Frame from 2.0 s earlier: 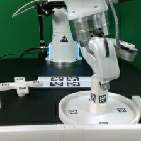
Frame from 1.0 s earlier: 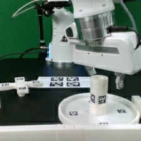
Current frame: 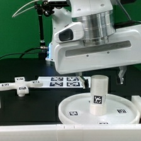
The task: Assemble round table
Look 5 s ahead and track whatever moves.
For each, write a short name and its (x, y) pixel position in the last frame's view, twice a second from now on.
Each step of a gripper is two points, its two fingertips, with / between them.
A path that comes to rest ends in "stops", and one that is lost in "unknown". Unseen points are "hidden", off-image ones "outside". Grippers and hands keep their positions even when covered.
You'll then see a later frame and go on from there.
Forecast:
gripper: (89, 87)/(117, 84) (93, 89)/(117, 82) (94, 91)/(112, 82) (98, 93)/(104, 83) (98, 93)/(101, 83) (98, 91)/(101, 85) (95, 91)/(104, 85) (92, 90)/(106, 86) (90, 88)/(107, 86) (90, 87)/(107, 87) (86, 87)/(112, 88)

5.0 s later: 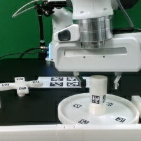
gripper: (86, 87)/(112, 88) (79, 84)/(103, 79) (74, 81)/(97, 75) (50, 81)/(72, 75) (37, 80)/(60, 74) (20, 78)/(43, 74) (15, 79)/(37, 74) (15, 81)/(33, 75) (14, 82)/(28, 75) (14, 84)/(27, 77) (15, 87)/(27, 80)

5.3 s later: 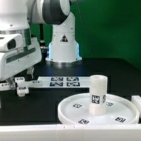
white cross-shaped table base: (20, 85) (21, 85) (22, 84) (32, 79) (49, 71) (65, 63) (68, 63) (85, 53) (97, 60) (99, 64) (99, 66)
gripper: (15, 88)/(27, 80) (15, 90)/(28, 82) (17, 89)/(26, 83) (22, 85)/(31, 79) (43, 75)/(54, 71) (60, 67)/(73, 62) (61, 67)/(75, 61) (79, 57)/(91, 52) (94, 63)/(106, 57) (92, 69)/(105, 63) (93, 69)/(105, 63)

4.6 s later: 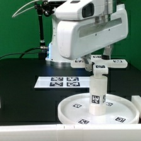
white cross-shaped table base: (99, 65) (99, 66) (98, 70) (98, 72) (97, 72) (97, 72) (97, 72) (98, 73) (99, 73) stops
gripper: (92, 69)/(104, 63) (93, 70)/(105, 64) (92, 74)/(103, 67) (91, 77)/(103, 70) (91, 77)/(103, 70) (91, 77)/(103, 70) (89, 76)/(104, 71) (89, 76)/(107, 72) (91, 75)/(109, 73) (91, 74)/(108, 75) (94, 74)/(106, 76)

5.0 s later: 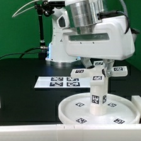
gripper: (94, 74)/(106, 76) (97, 73)/(102, 77) (100, 73)/(99, 77) (101, 69)/(102, 75) (102, 62)/(107, 67) (100, 62)/(116, 64) (101, 62)/(125, 61) (99, 65)/(127, 61) (100, 67)/(126, 61) (102, 70)/(118, 61) (104, 71)/(110, 62)

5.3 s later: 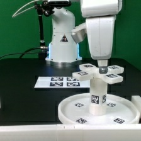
white cylindrical table leg: (98, 93) (98, 93) (97, 93) (97, 93) (97, 93) (97, 93) (96, 93) (94, 93) (95, 93) (96, 92) (97, 92)
white round tabletop: (98, 112) (98, 112) (98, 112) (98, 112) (98, 112) (97, 112) (96, 112) (95, 112) (95, 112) (96, 112) (97, 111)
white cross-shaped table base: (98, 74) (98, 74) (98, 74) (97, 74) (97, 74) (97, 74) (96, 74) (95, 74) (95, 74) stops
gripper: (104, 72)/(104, 63) (99, 75)/(100, 66) (97, 73)/(102, 65) (95, 74)/(101, 65) (94, 77)/(100, 68) (93, 79)/(99, 70) (94, 78)/(98, 71) (88, 77)/(100, 71) (86, 77)/(103, 72) (87, 76)/(105, 74) (89, 75)/(107, 75)

